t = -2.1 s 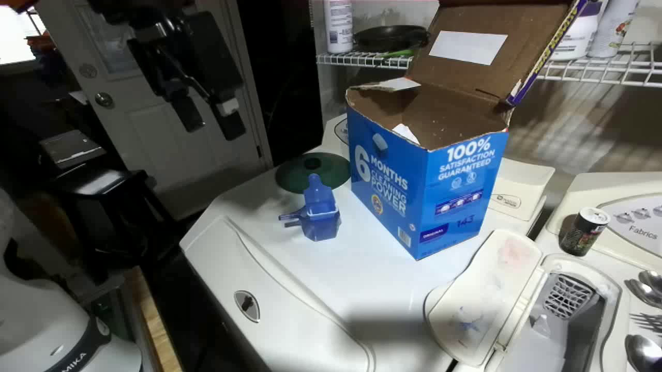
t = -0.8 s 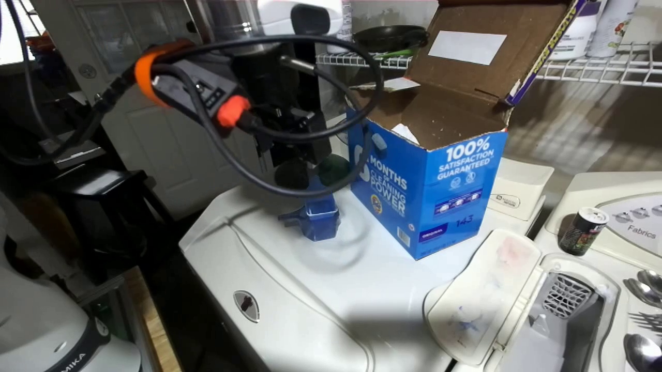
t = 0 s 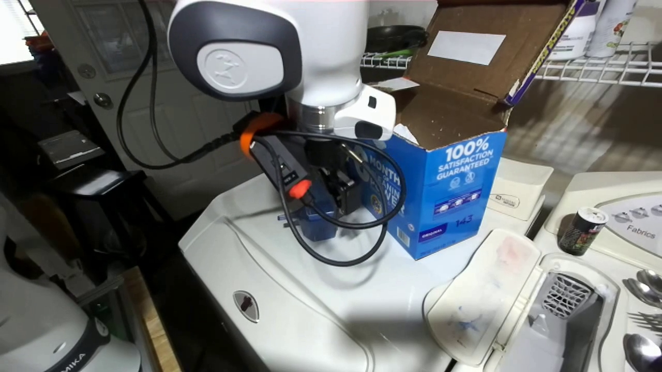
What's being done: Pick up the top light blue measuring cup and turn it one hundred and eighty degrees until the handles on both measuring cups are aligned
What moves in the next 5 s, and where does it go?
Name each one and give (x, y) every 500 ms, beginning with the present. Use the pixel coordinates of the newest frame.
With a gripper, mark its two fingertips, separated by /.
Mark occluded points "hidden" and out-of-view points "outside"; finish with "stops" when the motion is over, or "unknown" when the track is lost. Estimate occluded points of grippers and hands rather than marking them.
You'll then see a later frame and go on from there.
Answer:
light blue measuring cup: (320, 202) (320, 202) (320, 202) (321, 204) (322, 205) (320, 201) (318, 197) (312, 197) (306, 197) stops
gripper: (340, 216)/(313, 184) (342, 220)/(320, 188) (339, 222)/(324, 195) (330, 222)/(322, 206) (327, 217)/(322, 208) (325, 212)/(325, 211) (326, 209)/(325, 208) (317, 194)/(317, 193) (314, 199)/(313, 198) (325, 199)/(323, 198) (327, 192)/(325, 192)

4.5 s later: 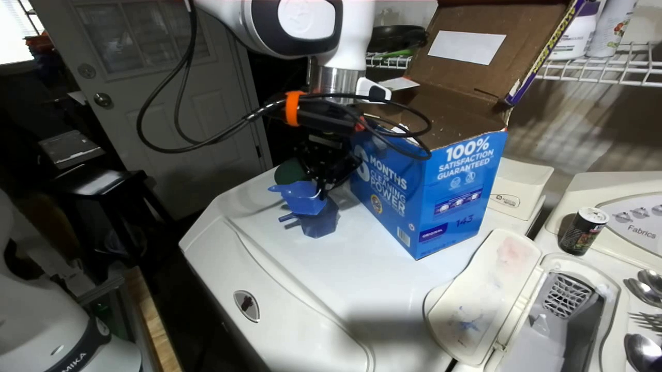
light blue measuring cup: (300, 197) (304, 198) (308, 199) (311, 200) (311, 203) (311, 206) stops
gripper: (324, 199)/(323, 198) (327, 192)/(326, 192) (328, 192)/(327, 192) (332, 192)/(331, 192) (331, 197)/(329, 197) (330, 198)/(329, 199) (331, 200)/(329, 201) (340, 198)/(319, 201) (338, 199)/(321, 201) (329, 200)/(328, 200) (328, 200)/(327, 200)

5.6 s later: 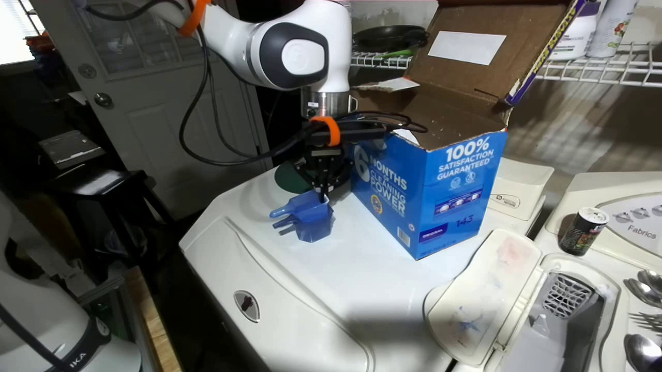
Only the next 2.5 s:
gripper: (325, 201)/(324, 201) (327, 201)/(322, 202) (336, 193)/(310, 197) (329, 167)/(290, 174) (316, 144)/(274, 149) (296, 129)/(258, 129)

